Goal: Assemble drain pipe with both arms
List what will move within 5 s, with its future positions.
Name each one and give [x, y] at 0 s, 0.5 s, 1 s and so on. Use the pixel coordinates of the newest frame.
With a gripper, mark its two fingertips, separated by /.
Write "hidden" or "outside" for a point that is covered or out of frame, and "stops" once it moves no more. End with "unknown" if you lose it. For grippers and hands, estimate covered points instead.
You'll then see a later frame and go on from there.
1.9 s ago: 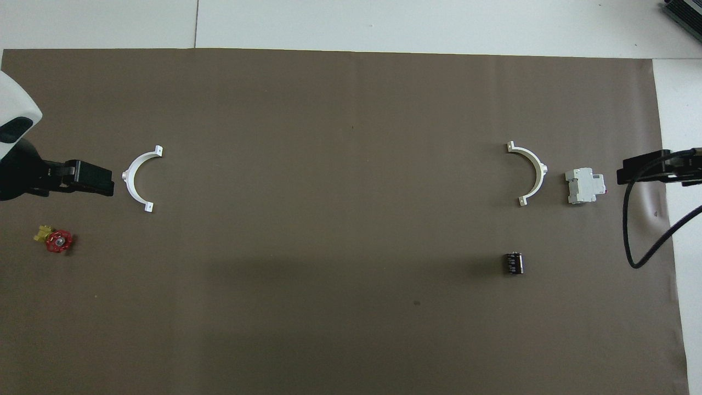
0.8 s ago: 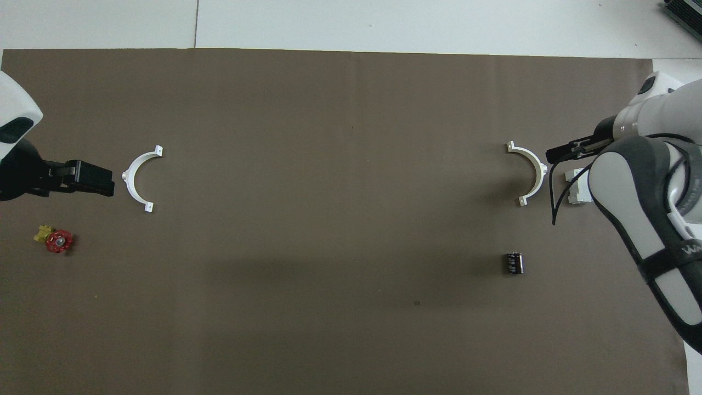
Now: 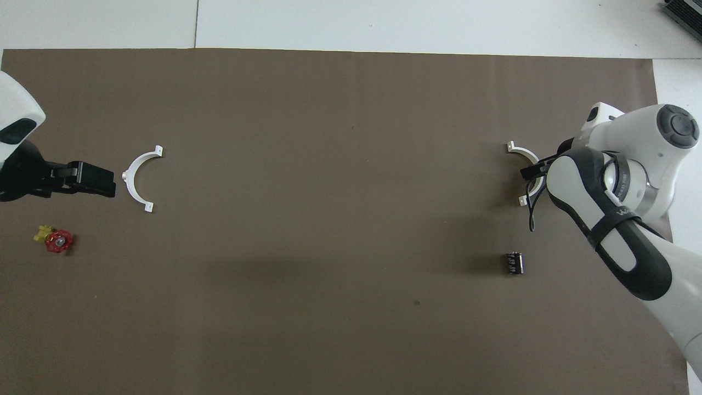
white half-ring pipe clamp: [529, 173] [529, 173] [500, 167] [431, 179] [383, 193] [365, 197] [347, 201] [342, 202] stops
robot's left gripper: [106, 188]/[45, 189] [106, 188]/[45, 189] [107, 188]/[46, 189] [107, 188]/[46, 189] [107, 188]/[46, 189] [107, 188]/[46, 189] [107, 188]/[47, 189] [107, 188]/[47, 189] [111, 187]/[52, 188] [108, 180]/[54, 184] [139, 182]/[93, 187]
robot's right gripper: [555, 160]/[526, 172] [548, 165]/[537, 169] [520, 161]/[513, 163] [426, 187]/[417, 187] [375, 197]/[366, 196] [364, 197]/[355, 197] [359, 200]/[351, 200] [359, 200]/[351, 201] [372, 195]/[336, 195] [493, 145]/[446, 140] [618, 167]/[564, 156]

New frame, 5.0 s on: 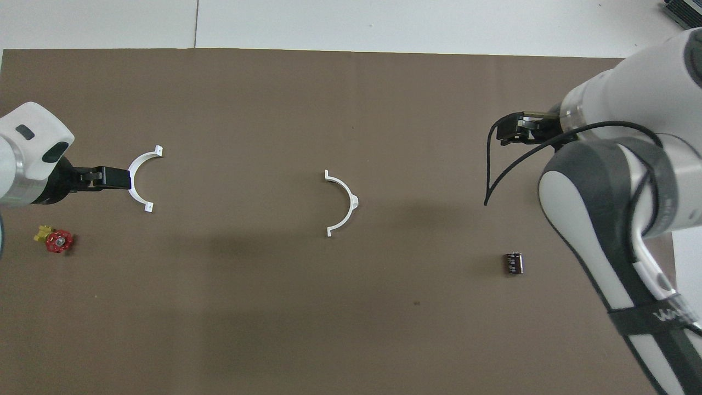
robot's left gripper: [139, 182]/[93, 187] [137, 175]/[94, 181] [145, 180]/[107, 193] [152, 176]/[119, 194] [152, 175]/[119, 193] [154, 185]/[119, 204] [151, 173]/[115, 190] [150, 168]/[115, 184] [147, 171]/[111, 185] [146, 178]/[124, 188] [141, 184]/[138, 185]
robot's right gripper: [615, 166]/[561, 154] [687, 196]/[628, 189] outside/[645, 193] [683, 193]/[620, 193] [691, 195]/[626, 195] [694, 203]/[629, 202] [692, 200]/[628, 199] [698, 201]/[634, 198] stops

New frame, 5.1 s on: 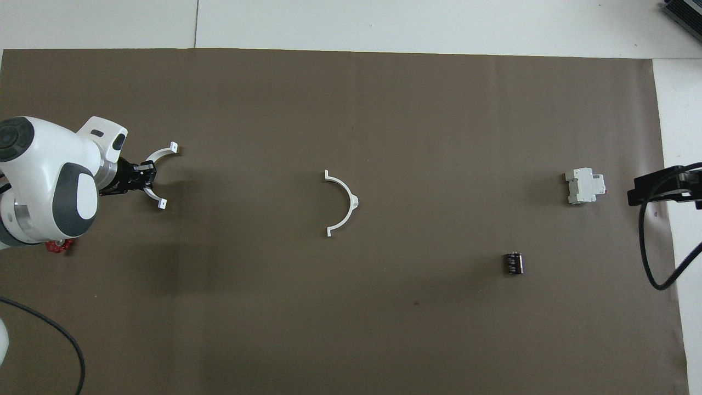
white half-ring pipe clamp: [156, 174] [212, 158] [275, 172] [299, 188] [303, 197] [311, 204] stops
robot's left gripper: [146, 182]/[143, 183] [209, 167]/[207, 169] [270, 183]/[267, 185] [295, 203]/[293, 205] [299, 209]/[297, 211] [309, 215]/[306, 216] [308, 213]/[306, 215] [308, 214]/[306, 216] [318, 206]/[295, 223] [315, 199]/[284, 223] [255, 178]/[215, 204]

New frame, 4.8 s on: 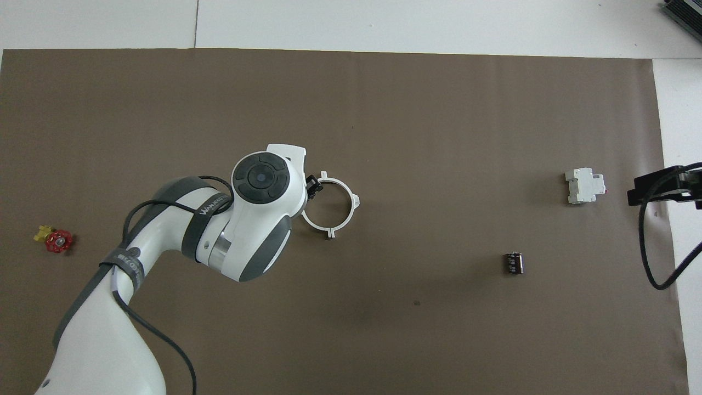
robot's left gripper: [286, 182]/[251, 208] [221, 174]/[175, 199] [95, 187]/[35, 205] [32, 187]/outside [71, 190]/[11, 194] [73, 188]/[16, 184] [69, 185]/[11, 181] [69, 183]/[11, 180] [88, 179]/[29, 177] [84, 177]/[26, 178] [95, 174]/[34, 172]

